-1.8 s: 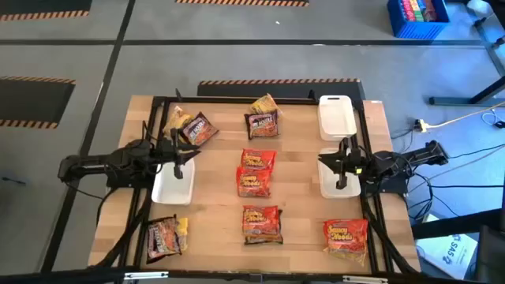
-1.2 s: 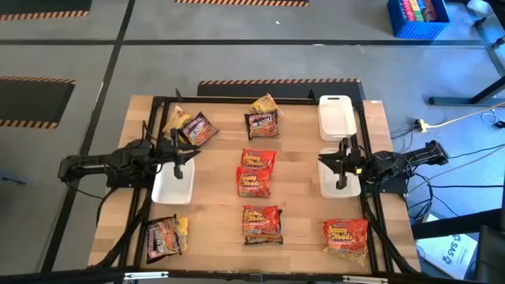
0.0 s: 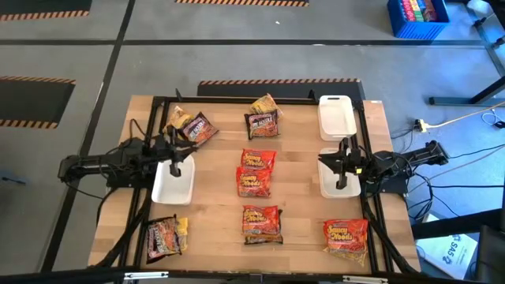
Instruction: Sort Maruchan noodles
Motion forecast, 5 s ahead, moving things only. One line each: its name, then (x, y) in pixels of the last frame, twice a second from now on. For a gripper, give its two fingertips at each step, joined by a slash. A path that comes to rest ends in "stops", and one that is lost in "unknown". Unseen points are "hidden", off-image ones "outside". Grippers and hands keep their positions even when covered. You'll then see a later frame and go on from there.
robot's left gripper: (197, 144)/(197, 147) (196, 137)/(196, 140) (215, 136)/(216, 139) (235, 137)/(236, 140) (248, 138)/(249, 144) (252, 148)/(253, 158) (254, 153)/(255, 164) (254, 150)/(254, 163) (260, 161)/(261, 173) (256, 164)/(256, 176) (254, 169)/(255, 180)
robot's right gripper: (318, 159)/(319, 157) (318, 159)/(319, 157) (319, 157)/(319, 155) (320, 155)/(321, 154) (323, 154)/(323, 151) (318, 159)/(321, 144) (314, 154)/(320, 138) (311, 157)/(316, 141) (308, 161)/(313, 144) stops

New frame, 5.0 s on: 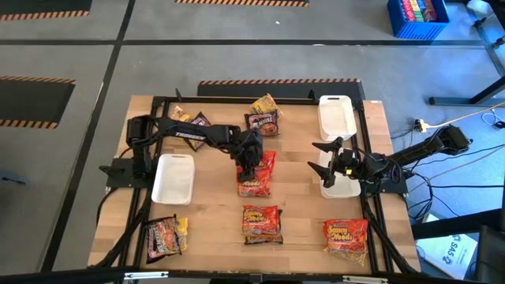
red Saucy Noods packet: (257, 162) (257, 163) (257, 173) (257, 173) (257, 171) (257, 165) (259, 163) stops
red Saucy Noods packet: (253, 182) (253, 184) (252, 192) (252, 192) (252, 190) (252, 177) (253, 170) (255, 165) stops
robot's left gripper: (254, 169)/(255, 180) (252, 173)/(253, 184) (251, 184)/(251, 192) (251, 187)/(251, 191) (251, 187)/(251, 190) (246, 174)/(246, 175) (246, 164)/(246, 166) (255, 162)/(255, 164) (257, 161)/(258, 164) (250, 157)/(251, 166) (229, 151)/(230, 160)
robot's right gripper: (308, 162)/(312, 145) (308, 162)/(312, 146) (308, 162)/(312, 145) (308, 162)/(312, 145) (308, 162)/(312, 145) (308, 157)/(314, 141) (289, 173)/(292, 155) (268, 177)/(270, 160) (262, 170)/(264, 160) (263, 167)/(263, 162) (263, 165)/(264, 160)

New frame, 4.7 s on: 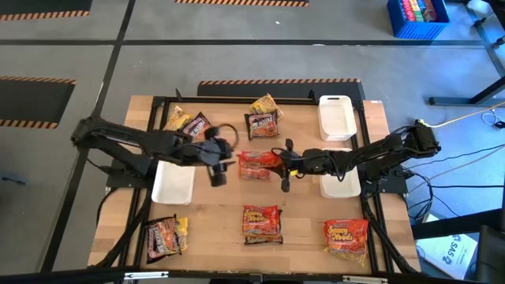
red Saucy Noods packet: (260, 160) (259, 160) (259, 159) (259, 159) (259, 159) (258, 159) (236, 148) (206, 150) (175, 155) (170, 162) (175, 163)
robot's left gripper: (233, 151)/(235, 161) (231, 150)/(233, 160) (243, 148)/(245, 165) (259, 147)/(260, 165) (258, 154)/(258, 169) (258, 157)/(258, 166) (232, 147)/(233, 156) (189, 148)/(191, 156) (172, 155)/(173, 164) (167, 161)/(168, 169) (172, 161)/(172, 169)
robot's right gripper: (263, 165)/(264, 161) (263, 164)/(263, 160) (262, 165)/(263, 161) (262, 165)/(263, 161) (263, 166)/(263, 161) (262, 166)/(263, 160) (267, 172)/(268, 155) stops

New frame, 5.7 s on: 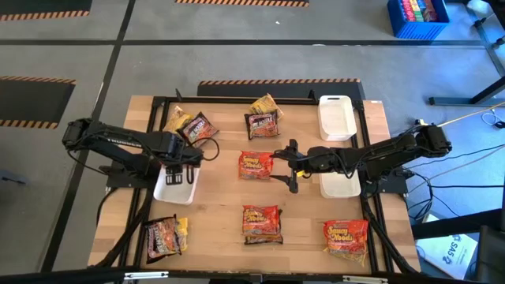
red Saucy Noods packet: (178, 162) (182, 162) (185, 162) (188, 157) (189, 155) stops
white plastic tray: (177, 179) (181, 177) (184, 176) (185, 174) (186, 170) (186, 166) stops
robot's left gripper: (176, 159)/(177, 167) (182, 160)/(182, 168) (186, 160)/(187, 168) (186, 159)/(188, 167) (186, 156)/(188, 166) (188, 146)/(190, 158) (194, 144)/(197, 156) (226, 146)/(230, 157) (239, 148)/(244, 159) (241, 152)/(246, 163) (242, 159)/(246, 169)
robot's right gripper: (269, 175)/(270, 157) (269, 175)/(270, 158) (267, 178)/(268, 160) (268, 180)/(267, 162) (268, 180)/(267, 163) (268, 180)/(267, 163) (267, 180)/(267, 162) (273, 171)/(276, 155) (277, 166)/(281, 152) (273, 171)/(278, 159) (267, 173)/(272, 163)

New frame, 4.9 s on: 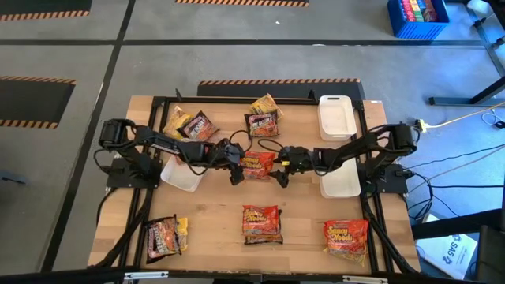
red Saucy Noods packet: (257, 165) (261, 167) (263, 170) (262, 171) (261, 171) (261, 171) (262, 169) (261, 171) (258, 174) (254, 177) (253, 178)
robot's left gripper: (241, 157)/(246, 168) (248, 163)/(252, 173) (254, 168)/(257, 178) (244, 163)/(248, 174) (244, 173)/(247, 183) (245, 171)/(248, 182) (251, 170)/(254, 181) (251, 169)/(254, 180) (249, 165)/(252, 176) (257, 163)/(258, 176) (254, 167)/(256, 179)
robot's right gripper: (267, 173)/(272, 162) (266, 175)/(271, 164) (267, 179)/(271, 168) (275, 177)/(279, 165) (275, 178)/(280, 167) (272, 179)/(277, 168) (265, 177)/(269, 166) (265, 178)/(266, 171) (264, 178)/(264, 174) (259, 181)/(259, 177) (258, 181)/(258, 176)

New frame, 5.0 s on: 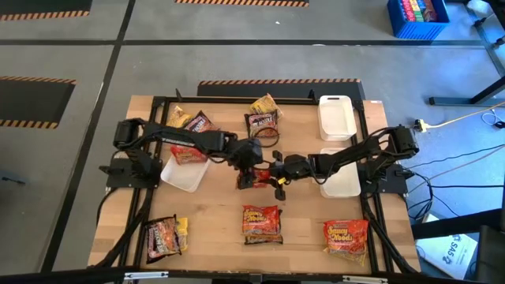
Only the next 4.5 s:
red Saucy Noods packet: (190, 153) (190, 153) (190, 153) (190, 153) (191, 153) (200, 148) (204, 143) (208, 139) stops
red Saucy Noods packet: (253, 178) (253, 179) (237, 171) (209, 157) (184, 166) (196, 160) (200, 154) (203, 148) stops
white plastic tray: (186, 166) (186, 166) (186, 166) (186, 166) (186, 166) (195, 162) (198, 155) (201, 149) stops
dark brown noodle packet: (198, 128) (198, 128) (198, 128) (198, 128) (198, 128) (202, 126) (205, 121) (208, 117) stops
robot's left gripper: (254, 167)/(256, 179) (252, 174)/(253, 183) (243, 167)/(243, 173) (206, 154)/(207, 160) (187, 156)/(188, 162) (200, 156)/(201, 161) (203, 148)/(203, 154) (206, 142)/(206, 151) (205, 138)/(207, 148) (192, 161)/(192, 171)
robot's right gripper: (258, 181)/(258, 176) (258, 181)/(258, 177) (262, 185)/(261, 174) (269, 185)/(268, 173) stops

